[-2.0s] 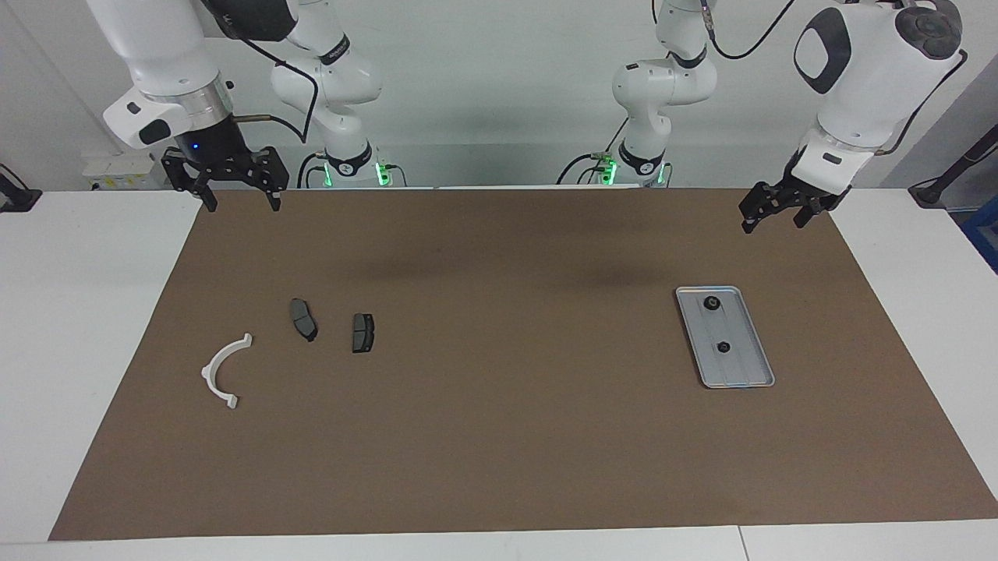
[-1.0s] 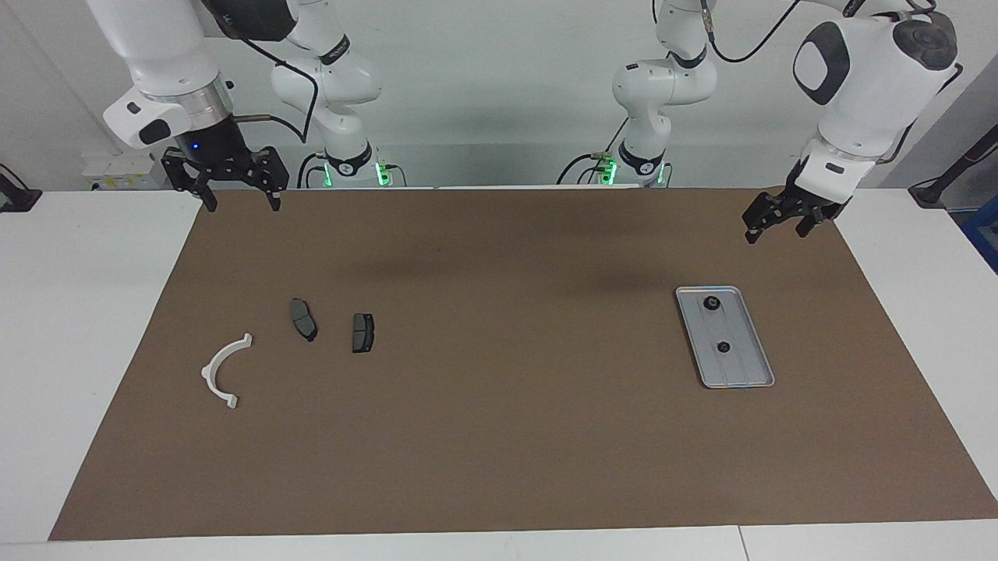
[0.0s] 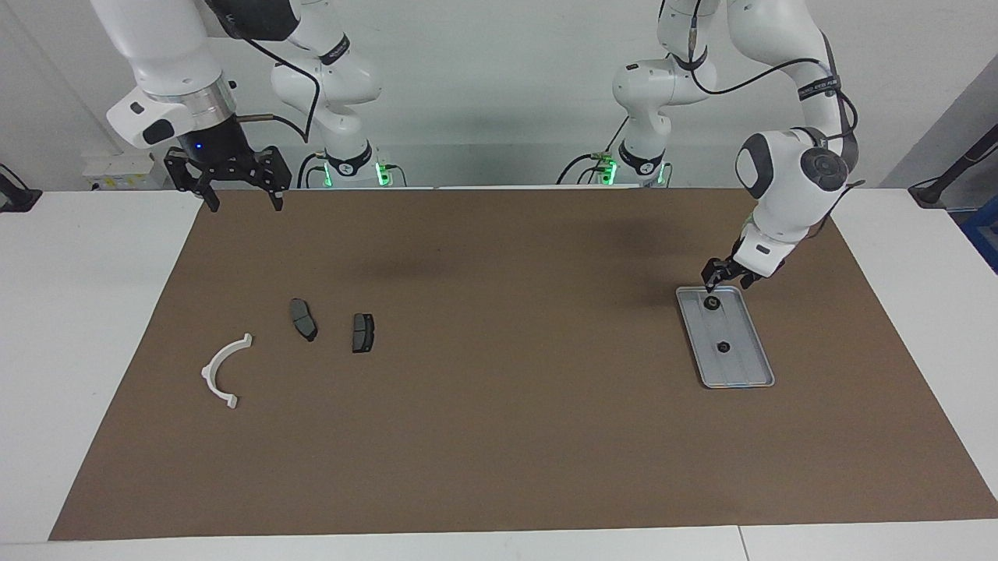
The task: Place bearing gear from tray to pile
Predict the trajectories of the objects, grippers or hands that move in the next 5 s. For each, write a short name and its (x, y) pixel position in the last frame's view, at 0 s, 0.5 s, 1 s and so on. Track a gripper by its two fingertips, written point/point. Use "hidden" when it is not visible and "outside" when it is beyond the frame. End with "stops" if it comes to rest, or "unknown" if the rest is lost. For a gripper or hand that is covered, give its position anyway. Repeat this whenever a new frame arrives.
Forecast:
larger black bearing gear: (711, 302) (711, 302) (711, 302) (711, 302) (709, 302) (685, 308) (614, 316) (540, 332) stops
robot's left gripper: (711, 290)/(744, 286) (705, 302)/(736, 297) (704, 303)/(731, 298) (702, 306)/(729, 302) (703, 305)/(722, 302) (701, 311)/(715, 307) (600, 316)/(614, 310) (537, 337)/(551, 331) (535, 339)/(548, 333) (533, 343)/(555, 332) (621, 334)/(657, 316)
robot's right gripper: (217, 207)/(276, 207) (224, 208)/(283, 206) (228, 208)/(287, 206) (232, 208)/(290, 205) (232, 208)/(290, 205) (232, 208)/(290, 205) (232, 208)/(290, 205) (232, 208)/(290, 205) (232, 208)/(290, 205) (232, 208)/(290, 205) (248, 207)/(304, 204)

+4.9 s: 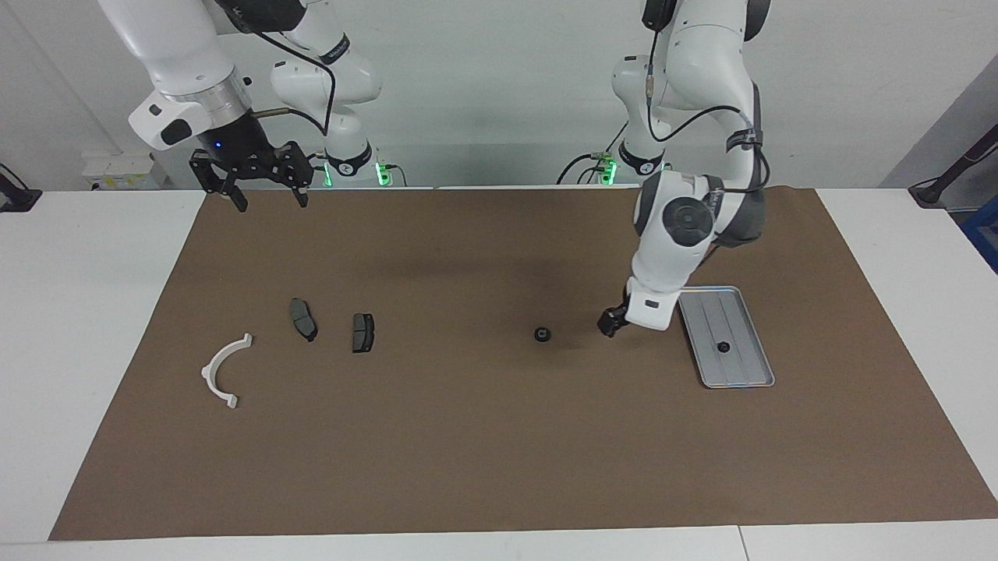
robot's left gripper: (606, 336)/(641, 317) (704, 335)/(737, 324) (708, 343)/(732, 337) (716, 344)/(740, 340) (717, 348)/(738, 345) (717, 349)/(738, 346) (717, 350)/(737, 346) (719, 350)/(732, 348) (722, 338)/(732, 336) stops
robot's right gripper: (245, 208)/(302, 204) (319, 203)/(371, 208) (401, 238)/(446, 251) (480, 289)/(521, 306) (515, 323)/(555, 340) (529, 322)/(568, 337) (535, 332)/(574, 346) (519, 339)/(557, 355) (521, 334)/(559, 350) (525, 331)/(560, 346) (536, 334)/(554, 341)

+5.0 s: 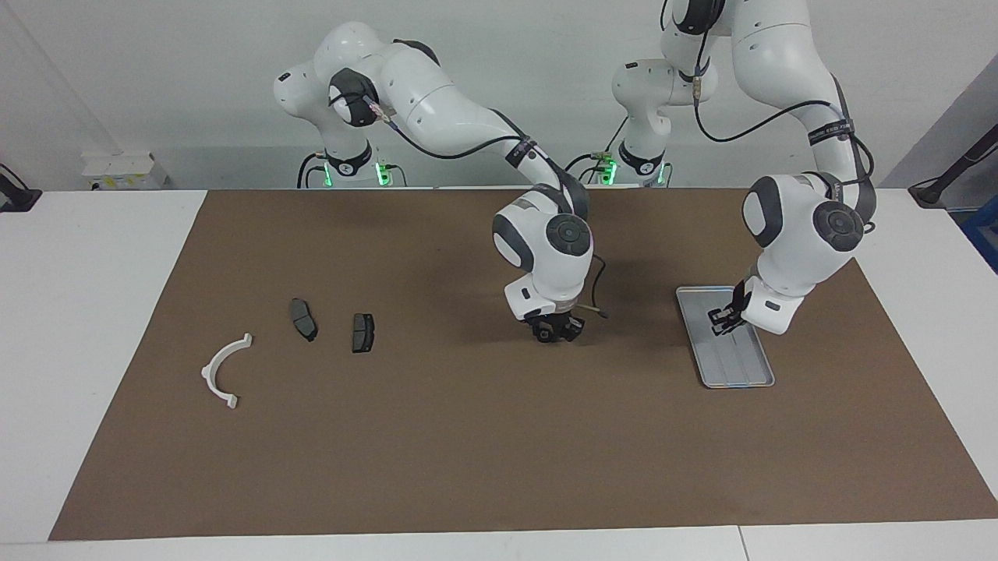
larger black bearing gear: (544, 333) (525, 331) (412, 316) (314, 363) (284, 394) (302, 406) stops
smaller black bearing gear: (719, 330) (705, 332) (625, 329) (555, 333) (526, 335) stops
robot's left gripper: (719, 332)/(728, 329) (711, 333)/(721, 330) (627, 332)/(636, 327) (527, 335)/(536, 331) (525, 341)/(534, 336) (525, 340)/(534, 336) (559, 342)/(589, 323) (705, 270)/(745, 253) (740, 237)/(780, 223) stops
robot's right gripper: (536, 334)/(554, 341) (525, 332)/(540, 338) (401, 315)/(421, 317) (269, 366)/(290, 363) (283, 405)/(301, 402) (293, 410)/(311, 407) (293, 407)/(325, 402) (380, 333)/(428, 341) (480, 290)/(521, 306) (506, 312)/(545, 326) (505, 321)/(543, 336)

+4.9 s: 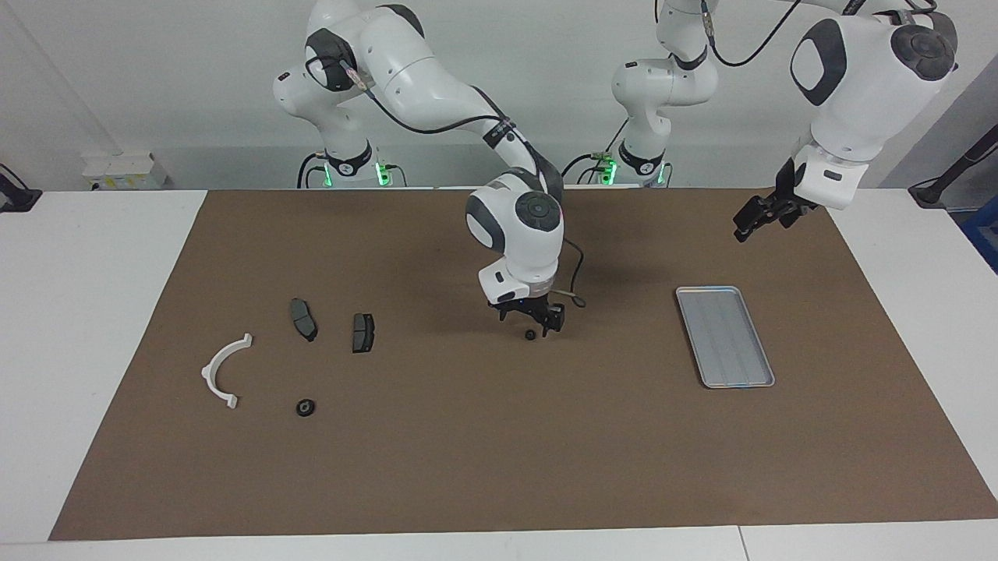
smaller black bearing gear: (530, 333) (530, 333) (530, 333) (522, 331) (451, 344) (371, 385) (370, 408) stops
robot's right gripper: (505, 320)/(543, 335) (507, 326)/(543, 340) (512, 328)/(539, 338) (519, 330)/(529, 334) (452, 338)/(464, 341) (356, 388)/(368, 388) (364, 412)/(375, 412) (361, 411)/(382, 411) (343, 397)/(390, 396) (317, 332)/(371, 331) (283, 314)/(340, 312)

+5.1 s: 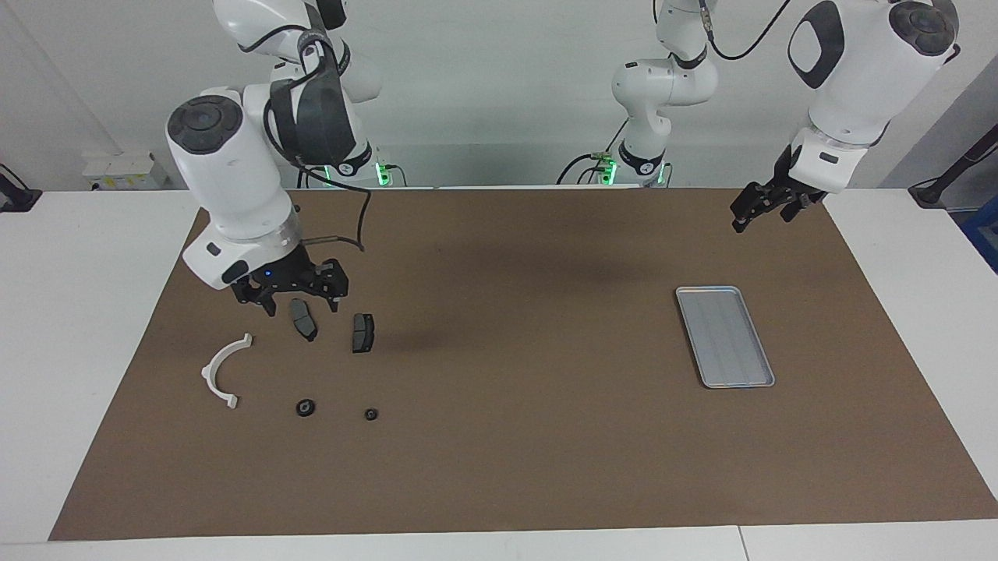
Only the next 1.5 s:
robot's right gripper: (273, 310)/(330, 307) (222, 235)/(282, 232) (226, 193)/(285, 190) (226, 197)/(285, 195)

